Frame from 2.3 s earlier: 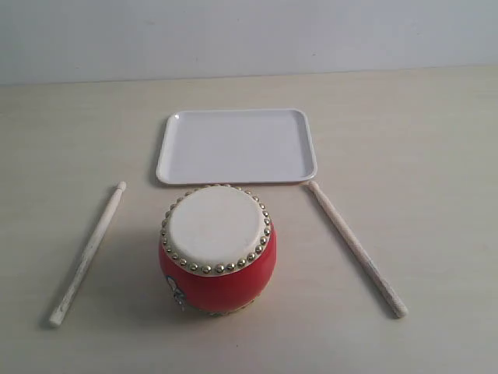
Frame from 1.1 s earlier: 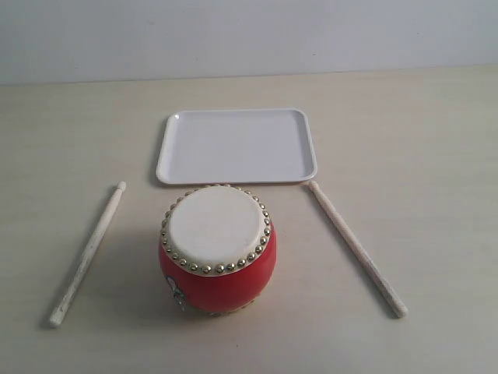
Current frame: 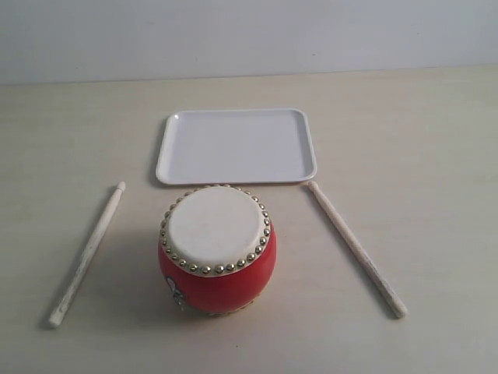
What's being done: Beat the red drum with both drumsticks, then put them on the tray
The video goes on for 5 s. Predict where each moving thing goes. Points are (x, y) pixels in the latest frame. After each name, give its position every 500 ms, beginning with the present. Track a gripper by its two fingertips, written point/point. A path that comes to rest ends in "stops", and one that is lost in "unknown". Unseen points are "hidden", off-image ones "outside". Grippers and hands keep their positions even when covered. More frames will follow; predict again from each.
robot's left gripper: outside outside outside (46, 228)/(83, 227) (56, 241)/(92, 241) (55, 252)/(95, 252) (72, 262)/(107, 265) (61, 265)/(101, 268) (59, 274)/(98, 277) (59, 271)/(98, 274) (56, 275)/(96, 279)

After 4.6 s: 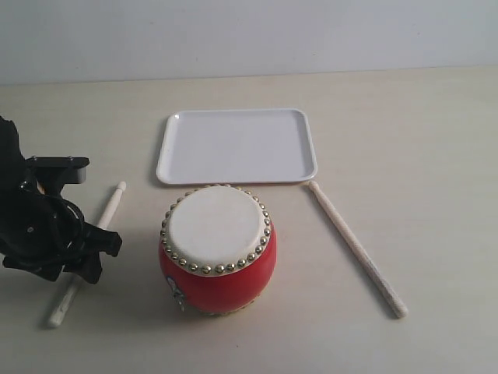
pale wooden drumstick: (88, 254) (88, 254) (88, 254) (88, 254) (86, 254) (80, 231) (73, 192) (71, 177) (71, 177) (71, 177) (68, 181)
pale wooden drumstick: (358, 249) (358, 249) (358, 249) (358, 249) (358, 249) (358, 249) (358, 249) (358, 249) (358, 249) (358, 249) (363, 238)
robot's left gripper: (59, 271)/(98, 274) (56, 275)/(96, 279) (52, 284)/(91, 289) (52, 286)/(91, 290) (59, 291)/(78, 295) (70, 250)/(84, 253) (41, 221)/(55, 226) (41, 221)/(55, 226) (41, 221)/(55, 226) (41, 221)/(55, 226) (37, 224)/(51, 229)
robot's right gripper: outside outside outside outside outside outside (471, 149)/(471, 149) (394, 270)/(418, 252) (358, 277)/(383, 261) (360, 285)/(382, 272) (372, 269)/(383, 263)

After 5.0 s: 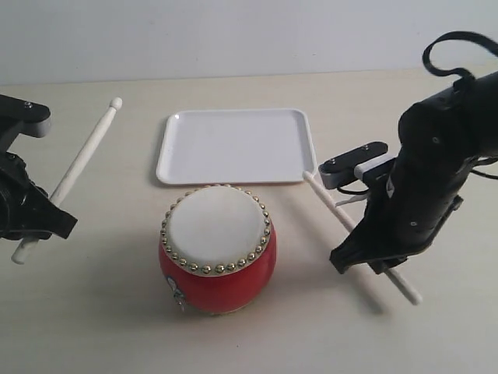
pale wooden drumstick: (68, 181) (70, 207) (68, 232) (52, 244) (55, 233) (49, 224) (43, 215) (45, 212) (56, 257) (41, 221) (62, 245)
pale wooden drumstick: (363, 238) (382, 248) (390, 264) (358, 282) (335, 246) (339, 263) (343, 280) (328, 244) (324, 156) (339, 264) (340, 156)
robot's left gripper: (37, 224)/(51, 229) outside/(3, 262) outside/(4, 301) outside outside (15, 272)/(18, 290) outside (0, 244)/(4, 263) (6, 301)/(7, 318) outside (34, 276)/(34, 293)
robot's right gripper: (372, 269)/(383, 263) (462, 250)/(475, 239) (435, 319)/(443, 302) (386, 323)/(394, 307) (373, 308)/(381, 292) (363, 257)/(373, 243) (368, 273)/(377, 258) (348, 277)/(357, 264) (352, 184)/(364, 169) (369, 335)/(376, 321) (355, 195)/(366, 180)

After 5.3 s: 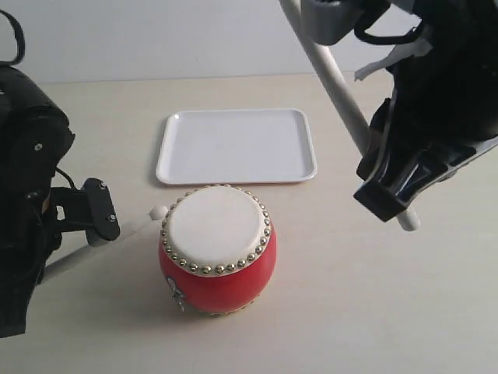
pale wooden drumstick: (74, 259) (92, 244) (96, 225) (87, 151) (67, 57) (33, 44) (25, 36) (24, 34) (24, 34) (24, 33) (33, 44)
pale wooden drumstick: (340, 92) (342, 133) (351, 127) (359, 71) (330, 54) (277, 89) (253, 108) (240, 111) (234, 113) (234, 119) (233, 121)
red drum with gold studs: (218, 249) (218, 249) (226, 242) (237, 235) stops
robot's left gripper: (11, 288)/(12, 304) (6, 209)/(11, 226) (61, 289)/(60, 305) (43, 188)/(44, 205) (62, 118)/(69, 128) (38, 94)/(48, 101) (38, 88)/(48, 95) (39, 86)/(50, 92) (39, 85)/(49, 91) (39, 85)/(49, 91) (48, 83)/(59, 88)
robot's right gripper: (363, 184)/(374, 169) (371, 333)/(378, 320) (380, 181)/(390, 166) (362, 115)/(371, 101) (363, 88)/(367, 77) (309, 104)/(308, 94) (292, 120)/(291, 110) (271, 128)/(271, 119) (269, 128)/(270, 118) (269, 132)/(271, 115) (271, 113)/(277, 96)

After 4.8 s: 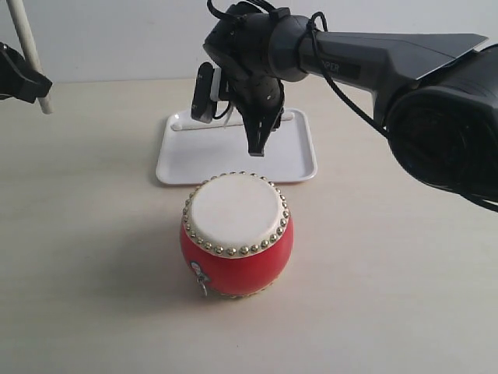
pale wooden drumstick: (24, 33) (45, 60) (89, 105) (98, 116) (99, 116) (97, 114) (108, 110) (167, 93) (226, 76) (242, 95) (241, 115)
robot's left gripper: (40, 84)/(50, 90) (75, 113)/(85, 116) (133, 165)/(139, 167) (145, 177)/(148, 182) (146, 175)/(149, 181) (146, 171)/(149, 178) (145, 169)/(150, 180) (144, 163)/(153, 182) (139, 161)/(139, 161) (114, 147)/(114, 147) (113, 156)/(113, 156)
robot's right gripper: (270, 132)/(271, 115) (263, 92)/(276, 82) (201, 113)/(213, 105) (136, 128)/(148, 99) (102, 150)/(118, 115) (104, 141)/(110, 131) (104, 140)/(110, 130) (151, 82)/(158, 74) (247, 40)/(253, 29) (247, 108)/(248, 97) (251, 126)/(251, 116)

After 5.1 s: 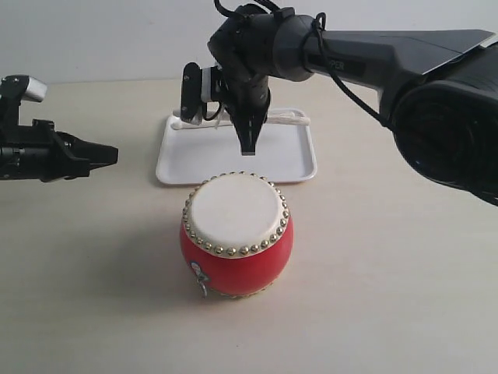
robot's left gripper: (114, 155)/(114, 155) (117, 153)/(117, 153) (117, 153)/(117, 153) (92, 122)/(92, 123) (27, 97)/(27, 97) outside outside outside outside outside outside
robot's right gripper: (250, 126)/(250, 116) (246, 126)/(247, 116) (245, 129)/(246, 113) (340, 85)/(340, 85) (402, 102)/(403, 102) (458, 112)/(458, 112) stops

